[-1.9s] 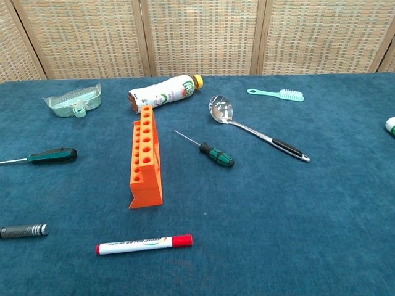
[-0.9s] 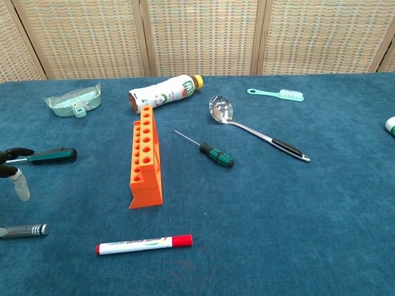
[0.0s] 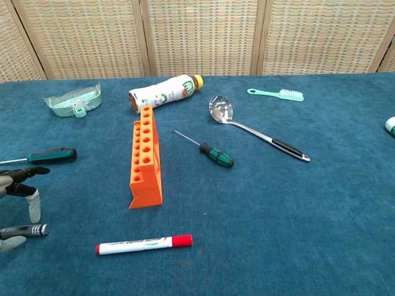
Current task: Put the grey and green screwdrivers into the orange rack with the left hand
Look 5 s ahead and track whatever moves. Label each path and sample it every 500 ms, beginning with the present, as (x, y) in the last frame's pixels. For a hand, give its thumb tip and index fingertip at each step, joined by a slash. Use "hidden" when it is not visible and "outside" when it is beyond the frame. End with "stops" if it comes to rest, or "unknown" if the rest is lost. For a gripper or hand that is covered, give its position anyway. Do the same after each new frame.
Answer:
grey screwdriver: (21, 231) (20, 233) (21, 190) (31, 124) (78, 44) (123, 58) (136, 81) (141, 92) (144, 99) (145, 119) (145, 132)
five-fingered robot hand: (24, 239)/(35, 221) (28, 241)/(36, 226) (28, 197)/(34, 180) (35, 123)/(37, 104) (77, 17)/(70, 3) (124, 35)/(122, 20) (138, 60)/(137, 46) (145, 72)/(143, 59) (149, 79)/(146, 66) (150, 103)/(146, 85) (150, 118)/(146, 100)

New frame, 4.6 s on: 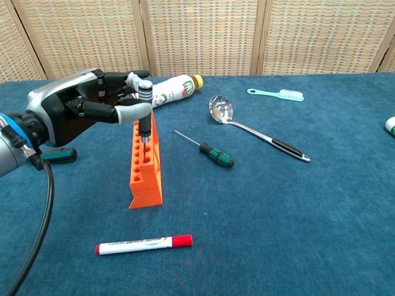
grey screwdriver: (145, 123) (145, 134) (147, 143) (149, 146) (149, 147) (149, 146) (149, 146) (149, 146) (149, 146) (146, 148) (142, 150)
five-fingered robot hand: (150, 109)/(146, 90) (150, 121)/(146, 103) (152, 130)/(148, 112) (155, 135)/(150, 116) (150, 133)/(148, 97) (125, 110)/(142, 58) (75, 47)/(142, 68) (100, 58)/(154, 94) (110, 72)/(156, 109) (105, 78)/(146, 116) (90, 66)/(134, 90)

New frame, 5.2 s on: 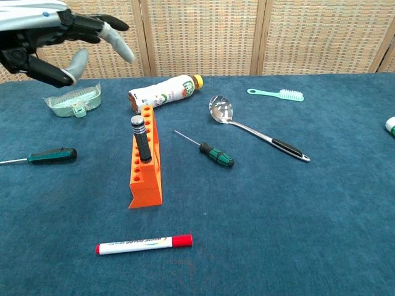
large green and black screwdriver: (42, 157) (42, 157) (42, 157) (42, 157) (42, 157) (42, 157) (53, 119) (66, 72) (90, 38) (117, 43) (128, 46)
five-fingered robot hand: (83, 52)/(132, 60) (44, 136)/(69, 88) (48, 156)/(60, 128) (51, 164)/(60, 141) (57, 165)/(63, 147) (58, 163)/(62, 149) (58, 118)/(58, 96) (60, 60)/(59, 42) (79, 7)/(74, 0) (110, 12)/(107, 0) (126, 18)/(122, 0)

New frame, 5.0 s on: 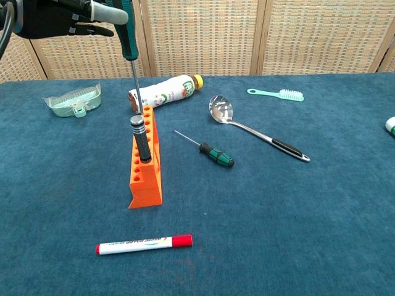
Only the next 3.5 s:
large green and black screwdriver: (128, 46) (134, 51) (135, 56) (136, 69) (138, 102) (139, 109) stops
five-fingered robot hand: (126, 18)/(122, 0) (133, 27)/(128, 9) (134, 33)/(128, 15) (136, 49)/(130, 30) (135, 86)/(129, 64) (135, 93)/(130, 72) (131, 95)/(128, 72) (121, 88)/(127, 56)

